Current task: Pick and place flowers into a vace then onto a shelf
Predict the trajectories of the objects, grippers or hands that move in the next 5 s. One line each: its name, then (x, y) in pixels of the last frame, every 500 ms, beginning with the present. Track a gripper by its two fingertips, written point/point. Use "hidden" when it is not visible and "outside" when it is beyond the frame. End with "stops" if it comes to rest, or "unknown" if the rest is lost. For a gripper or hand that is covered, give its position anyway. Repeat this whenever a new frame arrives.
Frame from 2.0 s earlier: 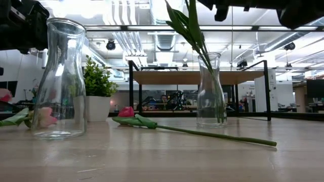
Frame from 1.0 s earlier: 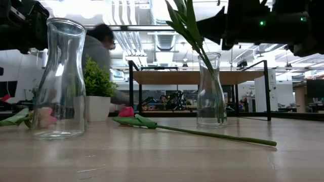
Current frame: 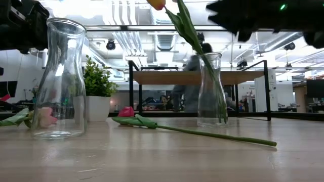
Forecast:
pale peach tulip: (198, 45) (198, 45) (198, 45) (198, 45) (198, 45) (198, 45) (198, 45) (198, 45) (203, 45) (205, 45) (206, 45)
robot's right gripper: (206, 7)/(208, 17) outside outside outside outside (159, 36)/(172, 53) (130, 83)/(148, 89) (126, 105)/(143, 107) (140, 118)/(156, 117) (145, 130)/(161, 128) (158, 136)/(162, 135)

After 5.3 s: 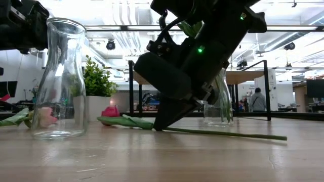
red tulip: (167, 127) (183, 112) (195, 94) (196, 65) (197, 35) (193, 16) (184, 15) (174, 13) (163, 9) (143, 4) (130, 2)
robot's left gripper: (76, 36)/(74, 34) (76, 36)/(74, 34) (76, 36)/(74, 34) (76, 36)/(74, 34) (76, 36)/(74, 34) (76, 36)/(74, 34) (76, 36)/(74, 34) (76, 32)/(74, 30) (73, 21)/(62, 15) outside outside
robot's right gripper: (164, 138)/(164, 138) (189, 128)/(189, 128) (186, 90)/(186, 90) (173, 51)/(173, 51) (150, 17)/(150, 17) outside outside outside outside outside outside

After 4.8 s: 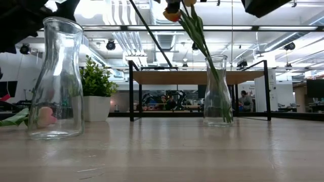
red tulip: (132, 2) (129, 1) (130, 1) (129, 1) (129, 1) (133, 3) (122, 3) (102, 1) (94, 1) stops
robot's left gripper: (81, 3)/outside outside outside outside outside outside outside outside outside outside outside
robot's right gripper: outside outside outside outside outside outside outside outside outside outside (252, 6)/(246, 8)

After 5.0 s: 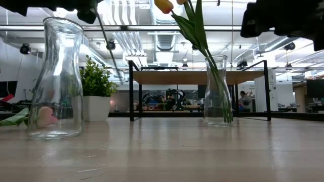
red tulip: (94, 2) (97, 3) (98, 4) (94, 5) hidden (71, 5) (71, 7) (71, 10) (73, 14) (74, 19) (71, 23)
clear glass vase: (58, 80) (58, 80) (58, 80) (58, 80) (58, 80) (58, 80) (59, 92) (60, 100) (63, 108) (65, 114) (59, 114)
robot's right gripper: (252, 6)/(246, 8) (240, 3)/(237, 6) (240, 7)/(236, 9) (240, 8)/(236, 10) (236, 7)/(233, 9) (231, 13)/(228, 14) (230, 16)/(228, 17) (230, 16)/(228, 17) (230, 15)/(228, 17) (230, 15)/(228, 17) (228, 9)/(225, 13)

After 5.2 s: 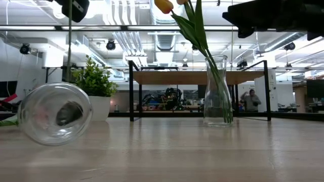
red tulip: (70, 25) (65, 38) (72, 42) (83, 47) (119, 86) (117, 88) stops
clear glass vase: (57, 114) (52, 114) (57, 114) (62, 114) (60, 114) (55, 114) (54, 114) (54, 114) (52, 114) (42, 112) (31, 110)
robot's left gripper: outside (80, 28)/(80, 28) (80, 33)/(78, 26) (83, 6)/outside (89, 11)/outside (94, 39)/(96, 15) (88, 61)/(117, 45) (75, 69)/(110, 62) (46, 97)/(84, 95) (51, 125)/(87, 119) (79, 110)/(96, 105)
robot's right gripper: (227, 10)/(222, 15) (227, 11)/(222, 17) (227, 13)/(222, 19) (228, 14)/(222, 20) (227, 15)/(222, 20) (227, 15)/(222, 20) (227, 16)/(222, 20) stops

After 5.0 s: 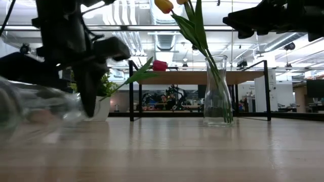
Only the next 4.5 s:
clear glass vase: (31, 110) (104, 69) (134, 55) (138, 38) (138, 43) (141, 64) (141, 79) (137, 84) (132, 87) (129, 89)
robot's left gripper: (79, 110)/(96, 105) (131, 56)/(139, 51) (151, 35)/(157, 31) (143, 17)/(144, 10) (148, 14)/(148, 9) (153, 44)/(154, 40) (155, 55)/(156, 53) (151, 63)/(151, 61) (150, 64)/(151, 63) (148, 69)/(148, 69)
robot's right gripper: (227, 17)/(222, 21) outside/(229, 5) outside outside outside outside stops

